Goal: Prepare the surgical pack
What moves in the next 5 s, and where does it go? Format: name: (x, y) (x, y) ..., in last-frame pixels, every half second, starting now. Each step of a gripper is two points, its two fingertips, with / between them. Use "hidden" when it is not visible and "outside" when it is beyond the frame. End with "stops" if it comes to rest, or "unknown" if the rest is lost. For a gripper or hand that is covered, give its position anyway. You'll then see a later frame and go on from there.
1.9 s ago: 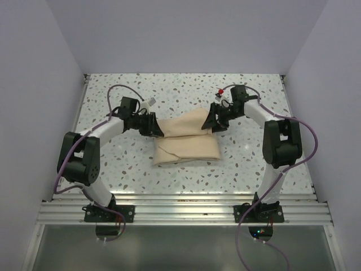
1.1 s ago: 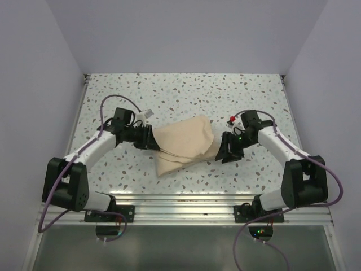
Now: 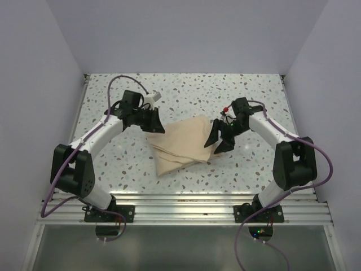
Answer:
beige folded cloth pack: (184, 145) (184, 145) (185, 145) (185, 144) (186, 134) (187, 127) stops
robot's left gripper: (164, 132)/(165, 132) (182, 154)/(182, 154) (183, 162)/(183, 162) (171, 137)/(172, 138) (159, 118)/(159, 118) (159, 106)/(161, 106) (166, 114)/(166, 114) (163, 121)/(163, 121) (163, 123)/(163, 122) (161, 126)/(161, 126) (160, 123)/(160, 123)
robot's right gripper: (205, 146)/(214, 152) (202, 153)/(212, 159) (199, 156)/(205, 160) (191, 122)/(191, 122) (189, 92)/(189, 92) (197, 72)/(203, 81) (203, 96)/(203, 96) (206, 116)/(206, 116) (207, 120)/(207, 120) stops

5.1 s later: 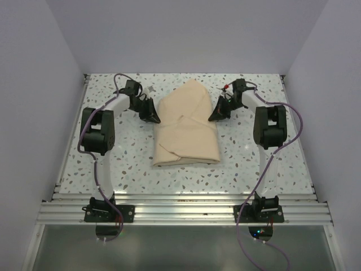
beige folded cloth pack: (187, 125) (187, 125) (187, 125) (187, 125) (187, 125) (186, 125) (186, 125) (186, 131) (187, 138) (188, 142) (188, 145)
robot's left gripper: (159, 122)/(160, 121) (161, 121)/(161, 121) (159, 123)/(161, 122) (153, 98)/(160, 96) (155, 106)/(162, 104) (162, 104)/(162, 104) (162, 95)/(162, 95) (157, 107)/(157, 107) (158, 124)/(158, 124) (156, 139)/(160, 139) (161, 139)/(164, 139)
robot's right gripper: (209, 120)/(209, 120) (202, 117)/(202, 117) (202, 113)/(204, 114) (201, 96)/(214, 102) (202, 95)/(214, 100) (200, 97)/(200, 97) (199, 89)/(199, 89) (201, 98)/(201, 98) (206, 121)/(207, 122) (206, 139)/(211, 142) (208, 145)/(215, 148)

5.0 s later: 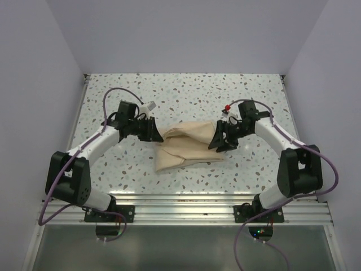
beige folded cloth pack: (188, 145) (187, 147) (187, 147) (188, 148) (189, 151) (191, 152) (191, 152) (190, 152) (186, 149) (181, 146) (181, 145)
robot's left gripper: (161, 140)/(163, 140) (153, 150)/(158, 150) (152, 127)/(158, 127) (166, 132)/(167, 132) (166, 137)/(167, 137) (167, 141)/(168, 140) (171, 142)/(172, 142) (167, 158)/(167, 158) (167, 138)/(170, 139) (186, 145)/(193, 149) (184, 152)/(194, 160)
robot's right gripper: (209, 148)/(216, 151) (220, 157)/(231, 162) (206, 159)/(219, 168) (194, 160)/(206, 169) (206, 173)/(206, 173) (216, 182)/(218, 183) (216, 155)/(224, 159) (217, 170)/(220, 172) (208, 149)/(210, 151) (208, 135)/(221, 143) (213, 143)/(227, 153)

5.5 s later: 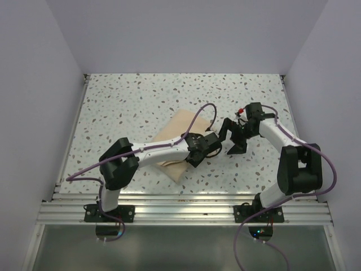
robot's left gripper: (183, 152)/(192, 160) (187, 155)/(188, 156) (188, 150)/(189, 151) (192, 146)/(193, 147) (193, 143)/(194, 144) (193, 143)/(194, 144) (193, 143)/(194, 144) (194, 143)/(195, 143) (195, 143)/(196, 144) (195, 144)/(196, 145) (195, 148)/(199, 152)
robot's right gripper: (213, 144)/(227, 153) (211, 143)/(224, 153) (203, 141)/(207, 146) (200, 142)/(201, 143) (191, 138)/(192, 140) (213, 133)/(214, 134) (197, 133)/(198, 134) (202, 128)/(206, 132) (205, 116)/(213, 126) (198, 120)/(202, 123) (202, 127)/(202, 127)

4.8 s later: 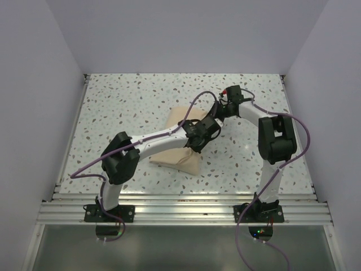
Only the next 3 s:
beige folded cloth pack: (180, 141) (180, 142) (180, 142) (180, 142) (181, 137) (184, 127) (187, 117)
robot's left gripper: (196, 147)/(197, 148) (195, 146)/(203, 153) (201, 134)/(206, 137) (202, 150)/(205, 151) (199, 147)/(202, 149) (173, 137)/(177, 138) (163, 139)/(171, 142)
robot's right gripper: (201, 124)/(201, 124) (202, 125)/(204, 128) (206, 115)/(210, 119) (205, 126)/(205, 126) (204, 124)/(204, 124) (204, 125)/(205, 125) (206, 107)/(218, 115)

